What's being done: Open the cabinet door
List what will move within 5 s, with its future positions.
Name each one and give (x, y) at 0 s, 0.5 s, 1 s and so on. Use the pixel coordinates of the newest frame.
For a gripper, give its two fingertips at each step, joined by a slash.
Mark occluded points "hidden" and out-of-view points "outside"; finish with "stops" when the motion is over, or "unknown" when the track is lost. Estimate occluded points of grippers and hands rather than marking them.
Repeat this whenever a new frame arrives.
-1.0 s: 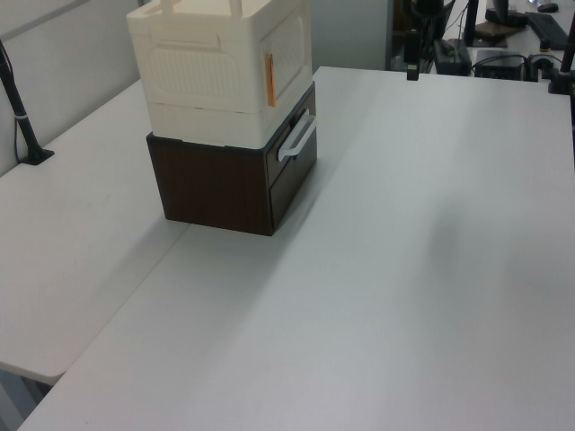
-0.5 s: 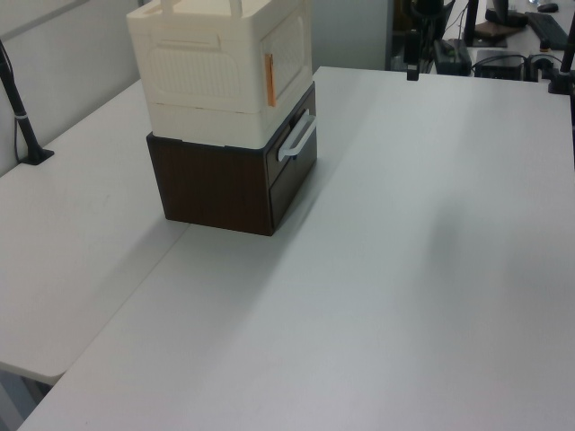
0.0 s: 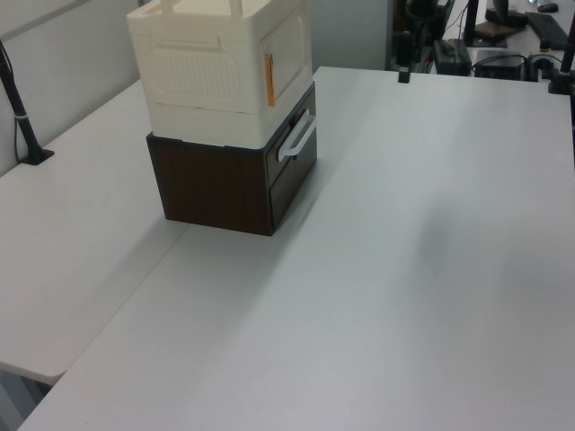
cream cabinet door with orange handle: (285, 57) (285, 57) (285, 57) (285, 57) (285, 56) (285, 56) (297, 59) (323, 58) (343, 53) (355, 48) (361, 45)
gripper: (417, 63)/(407, 82) (362, 58)/(352, 75) (312, 54)/(299, 70) (289, 57)/(275, 73) (276, 69)/(267, 81) (271, 75)/(269, 78) (293, 76)/(291, 79) (358, 50)/(351, 63) outside/(384, 16) (371, 12)/(363, 28) (386, 25)/(375, 40)

